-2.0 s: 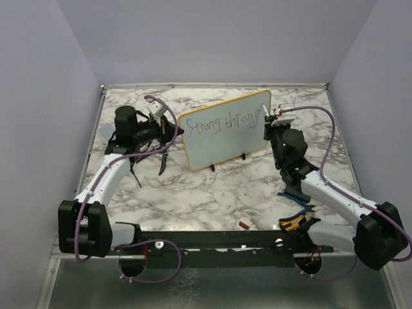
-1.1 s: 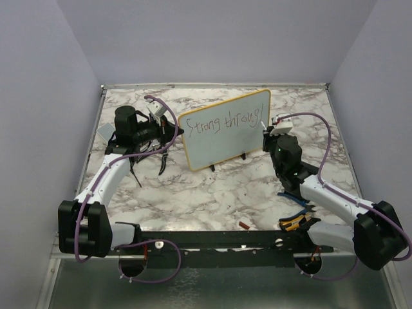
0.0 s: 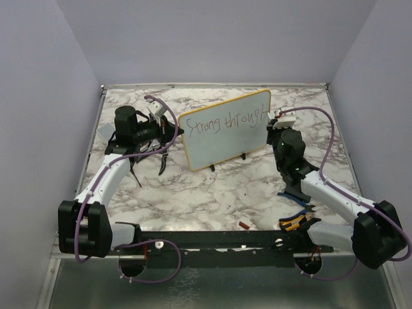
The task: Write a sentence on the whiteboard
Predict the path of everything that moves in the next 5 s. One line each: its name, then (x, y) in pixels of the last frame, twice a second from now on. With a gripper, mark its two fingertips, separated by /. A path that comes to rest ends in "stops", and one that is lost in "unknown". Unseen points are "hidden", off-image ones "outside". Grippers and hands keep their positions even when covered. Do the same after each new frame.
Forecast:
white marker: (270, 120) (269, 121) (270, 123) (271, 125) (269, 129) (224, 155) (208, 164) (209, 158) (206, 160) (207, 162) (207, 167)
robot's right gripper: (272, 122)/(273, 122) (270, 123)/(271, 123) (268, 127)/(270, 127) (268, 129)/(269, 129) (274, 130)/(275, 129) (225, 157)/(226, 157) (211, 162)/(212, 161) (212, 160)/(213, 159) (207, 161)/(208, 160) (212, 162)/(213, 162) (207, 168)/(208, 167)

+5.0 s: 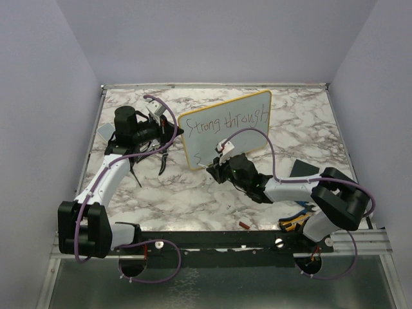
white marker: (207, 167) (208, 160) (210, 159) (212, 160) (217, 158) (213, 153) (214, 159) (216, 164) (219, 164) (220, 157) (216, 158)
robot's right gripper: (208, 167)/(209, 167) (210, 159)/(211, 159) (211, 160)/(212, 159) (216, 159)/(216, 159) (218, 159)/(219, 158) (214, 154)/(215, 154) (215, 157)/(216, 157) (217, 166)/(218, 166) (221, 162)/(221, 161) (220, 159)/(221, 158) (217, 160)/(218, 159)

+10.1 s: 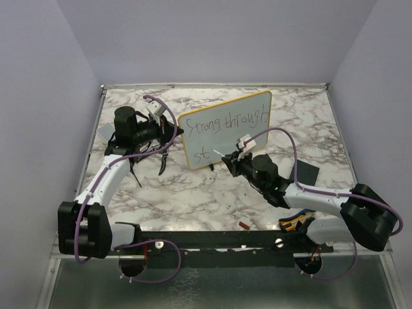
robot's right gripper: (223, 157)/(224, 156) (221, 159)/(222, 158) (220, 155)/(221, 154) (222, 157)/(223, 157) (222, 162)/(223, 162) (224, 155)/(225, 155) (228, 154)/(229, 154) (227, 156)/(228, 155) (227, 159)/(228, 159) (231, 160)/(232, 160) (231, 153)/(232, 152)

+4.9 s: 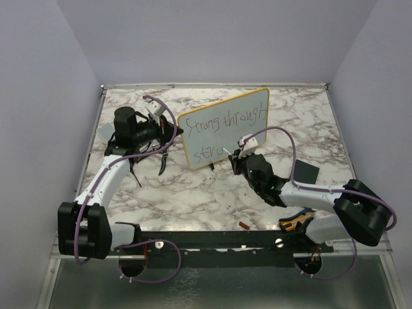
white marker: (229, 154) (229, 154) (230, 157) (233, 154) (235, 150) (234, 148) (232, 151) (234, 148) stops

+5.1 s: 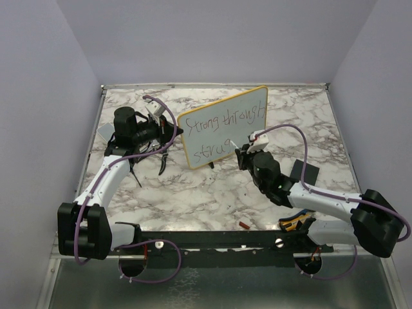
white marker: (236, 147) (242, 147) (243, 144) (240, 144) (240, 147) (241, 144) (241, 145) (241, 150) (240, 152) (242, 146) (247, 139)
robot's right gripper: (237, 149)/(239, 148) (244, 147)/(245, 147) (244, 144)/(245, 143) (239, 146)/(240, 146) (241, 148)/(243, 148) (243, 143)/(244, 143) (242, 145)/(243, 145) (242, 154)/(243, 153) (240, 154)/(241, 154) (246, 142)/(248, 142) (248, 137)/(249, 136)

